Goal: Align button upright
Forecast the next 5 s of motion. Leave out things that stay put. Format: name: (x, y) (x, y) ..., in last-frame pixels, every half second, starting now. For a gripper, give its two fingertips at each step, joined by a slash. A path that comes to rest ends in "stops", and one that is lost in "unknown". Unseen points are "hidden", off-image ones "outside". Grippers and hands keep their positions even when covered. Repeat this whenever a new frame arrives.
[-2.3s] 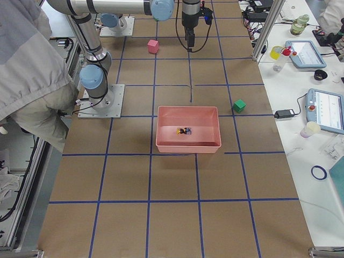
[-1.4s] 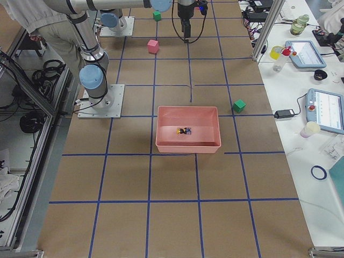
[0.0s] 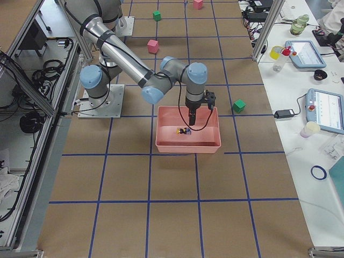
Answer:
yellow-capped push button: (184, 131) (184, 131) (184, 131) (184, 131) (184, 131) (184, 131) (184, 130) (184, 128) (186, 112) (191, 86) (195, 61)
robot's right gripper: (192, 113)/(191, 126) (193, 122)/(193, 135) (192, 123)/(192, 137) (191, 124)/(192, 137) (190, 125)/(190, 138) (191, 127)/(191, 139) (191, 131)/(191, 136) (191, 130)/(191, 134) (194, 119)/(195, 124) (204, 91)/(205, 96) (202, 61)/(203, 65)

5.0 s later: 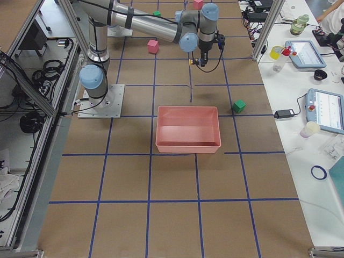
yellow-capped push button: (195, 62) (190, 52) (187, 52) (185, 54) (182, 55) stops
robot's left gripper: outside outside outside outside outside outside/(183, 0) outside/(183, 2) (181, 6)/(184, 12) (184, 22)/(187, 27) (184, 34)/(188, 40) (183, 46)/(186, 52)
robot's right gripper: (203, 63)/(203, 67) (197, 51)/(197, 55) (193, 52)/(193, 55) (190, 53)/(191, 56) (189, 55)/(189, 58) (188, 53)/(189, 59) (190, 45)/(192, 54) (189, 45)/(192, 56) (184, 30)/(187, 41) (186, 24)/(190, 34) (186, 28)/(189, 38)

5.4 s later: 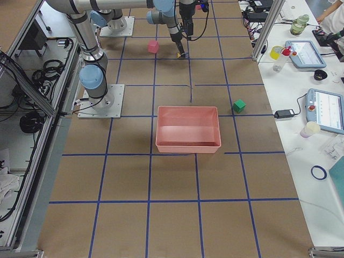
yellow-capped push button: (182, 55) (181, 54) (181, 53) (181, 52) (181, 49) (182, 47) (182, 45) (181, 48) (180, 51) stops
robot's left gripper: (181, 50)/(184, 56) (180, 52)/(183, 58) (181, 54)/(182, 57) (179, 53)/(182, 54) (180, 50)/(184, 50) (179, 49)/(183, 49) (181, 45)/(185, 45) (178, 47)/(182, 48) (177, 51)/(182, 51) (177, 52)/(182, 53) (174, 49)/(186, 50)

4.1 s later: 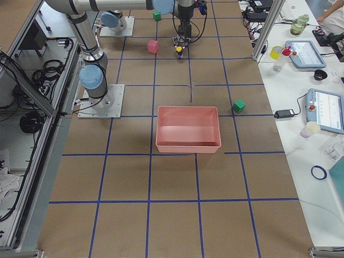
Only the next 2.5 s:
robot's left gripper: (177, 52)/(181, 52) (176, 52)/(183, 53) (175, 47)/(186, 49) (185, 33)/(196, 36) (193, 12)/(199, 17) outside/(193, 4)

